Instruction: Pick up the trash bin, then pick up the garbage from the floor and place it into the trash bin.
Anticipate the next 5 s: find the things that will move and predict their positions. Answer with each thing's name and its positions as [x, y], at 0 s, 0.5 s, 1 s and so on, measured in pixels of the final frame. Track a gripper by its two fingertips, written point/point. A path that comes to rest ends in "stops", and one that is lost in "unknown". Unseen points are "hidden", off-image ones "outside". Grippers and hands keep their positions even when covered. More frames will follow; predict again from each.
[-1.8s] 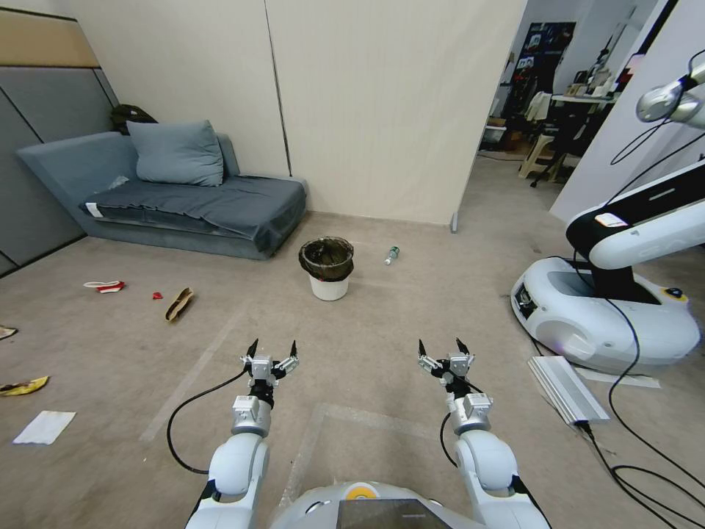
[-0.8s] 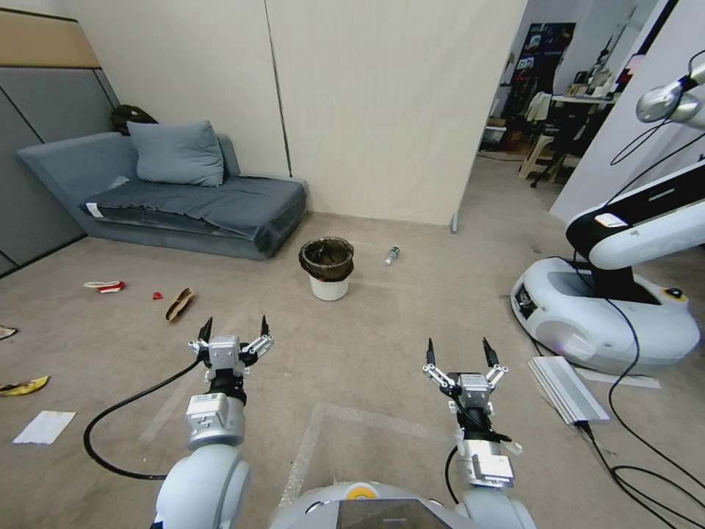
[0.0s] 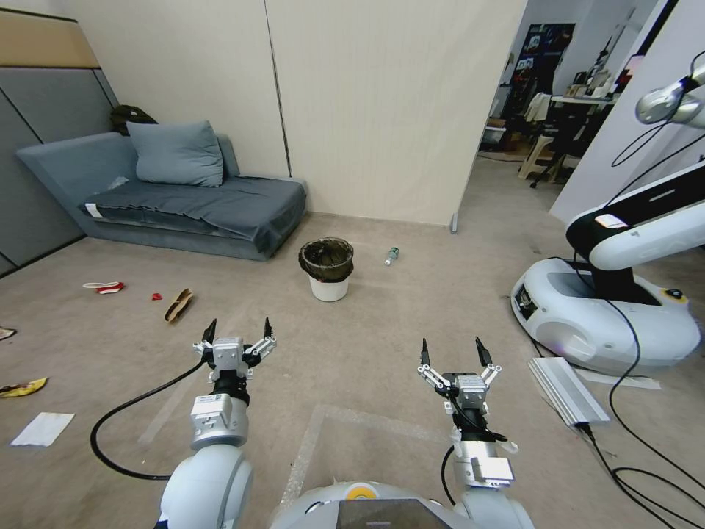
white trash bin with black liner: [327, 268] [325, 283] [322, 313] [319, 342] [318, 356] stops
plastic bottle with green label: [392, 255] [395, 267] [400, 287] [405, 308] [408, 316] stops
robot's left gripper: [218, 322]/[268, 320] [219, 323]/[269, 320] [219, 323]/[269, 321] [220, 323]/[269, 321] [221, 324]/[270, 322] [234, 324]/[281, 323] [251, 339]/[292, 336] [258, 352]/[294, 348] [259, 360]/[294, 355] [262, 364]/[294, 357] [269, 361]/[299, 354]
robot's right gripper: [473, 338]/[423, 341] [473, 338]/[422, 341] [470, 340]/[420, 342] [468, 340]/[419, 343] [464, 339]/[415, 343] [463, 339]/[414, 343] [458, 339]/[409, 344] [457, 340]/[409, 345] [455, 340]/[407, 346] stops

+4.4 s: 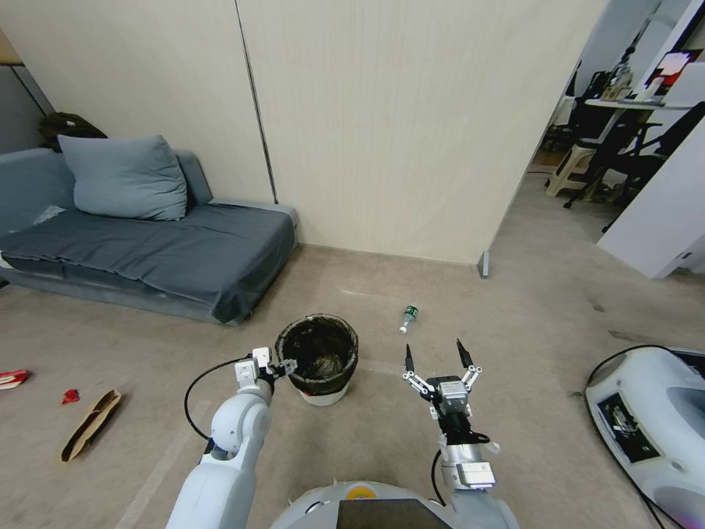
white trash bin with black liner: [318, 358] [318, 358] [317, 358] [319, 362] [318, 363] [311, 367] [304, 360] stops
plastic bottle with green label: [409, 317] [409, 317] [409, 317] [409, 317] [409, 317] [409, 317] [409, 317] [409, 318] [409, 320] [411, 326] [414, 332]
robot's left gripper: [260, 363]/[293, 357] [267, 361]/[297, 354] [278, 362]/[296, 358] [287, 365]/[289, 365] [286, 365]/[287, 365] [272, 358]/[273, 358] [257, 347]/[257, 347] stops

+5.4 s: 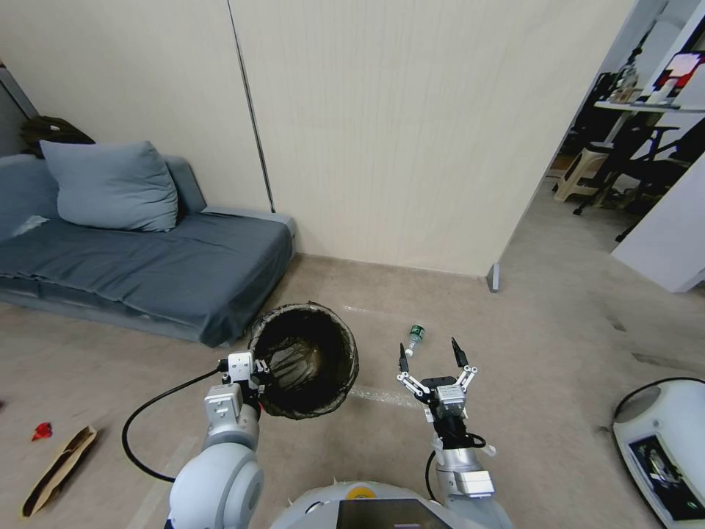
white trash bin with black liner: [304, 360] [304, 362] [304, 364] [304, 365] [303, 366] [303, 367] [304, 368] [305, 369] [307, 369] [309, 371] [310, 375]
robot's left gripper: [257, 349]/[257, 349] [259, 349]/[259, 349] [258, 351]/[258, 350] [259, 352]/[259, 352] [258, 353]/[258, 353] [257, 354]/[258, 354] [258, 355]/[259, 355] [262, 356]/[262, 355] [263, 356]/[264, 356] stops
robot's right gripper: [449, 340]/[400, 346] [451, 337]/[402, 343] [472, 315]/[426, 314] [462, 318]/[425, 312] [446, 327]/[414, 323] [440, 332]/[411, 329] [436, 337]/[409, 334] [430, 343]/[405, 341] [424, 342]/[400, 340] stops

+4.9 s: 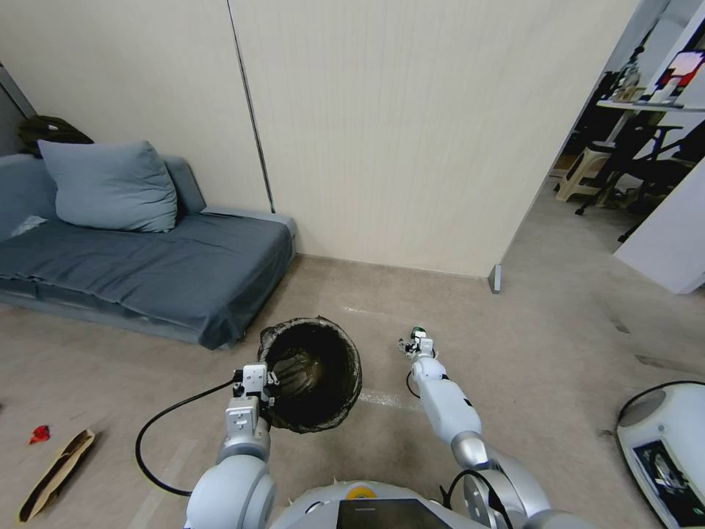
white trash bin with black liner: [310, 375] [310, 377] [311, 380] [312, 382] [314, 382] [317, 382] [321, 384] [326, 385] stops
plastic bottle with green label: [415, 339] [415, 339] [416, 338] [414, 336] [414, 336] [420, 302] [393, 268] [339, 316] [331, 355] [333, 354] [325, 376]
robot's left gripper: [265, 359]/[266, 359] [266, 362]/[266, 362] [267, 364]/[267, 364] [268, 366]/[268, 366] [270, 366]/[270, 365] [274, 366]/[274, 366] [278, 367]/[279, 367] [283, 367]/[283, 367] [282, 364]/[283, 364] stops
robot's right gripper: [424, 342]/[401, 340] [424, 345]/[402, 342] [420, 346]/[409, 344] [416, 347]/[411, 346] [415, 346]/[411, 345] [421, 312]/[416, 311] [393, 284]/[387, 286] [343, 340]/[337, 345] [341, 369]/[335, 374] [344, 368]/[334, 377] [350, 363]/[322, 385]

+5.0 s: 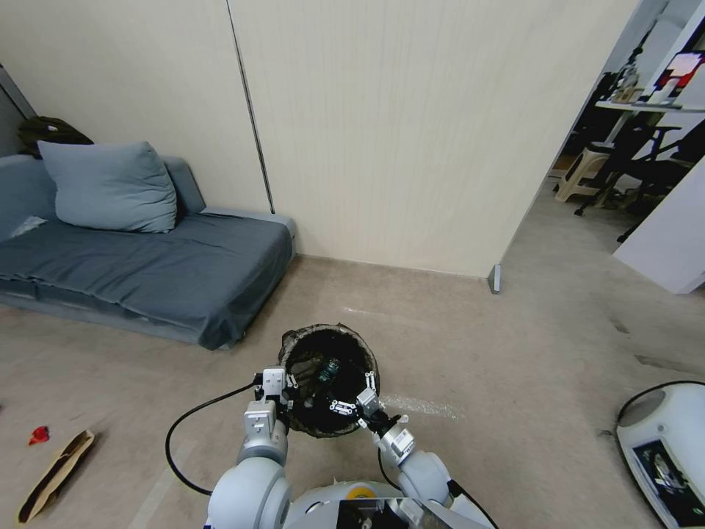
robot's right gripper: [350, 363]/[322, 385] [355, 357]/[323, 382] [411, 327]/[367, 340] [454, 341]/[410, 345] [463, 342]/[419, 344] [458, 340]/[413, 343] [453, 340]/[409, 345] [449, 339]/[405, 344] [444, 339]/[400, 344] stops

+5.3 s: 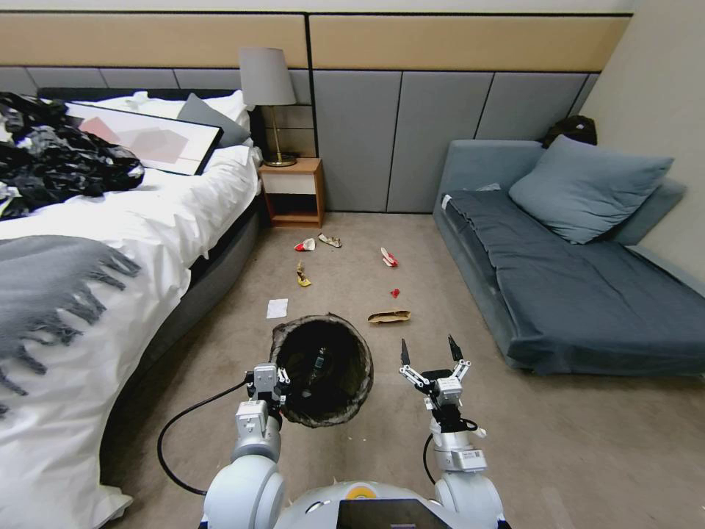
robot's right gripper: [446, 336]/[402, 342] [445, 337]/[401, 343] [444, 338]/[400, 343] [444, 338]/[400, 344] [444, 338]/[400, 344] [444, 338]/[400, 344] [444, 338]/[400, 344] [444, 338]/[400, 344] [444, 338]/[400, 344] [444, 338]/[400, 344] [470, 328]/[427, 324]

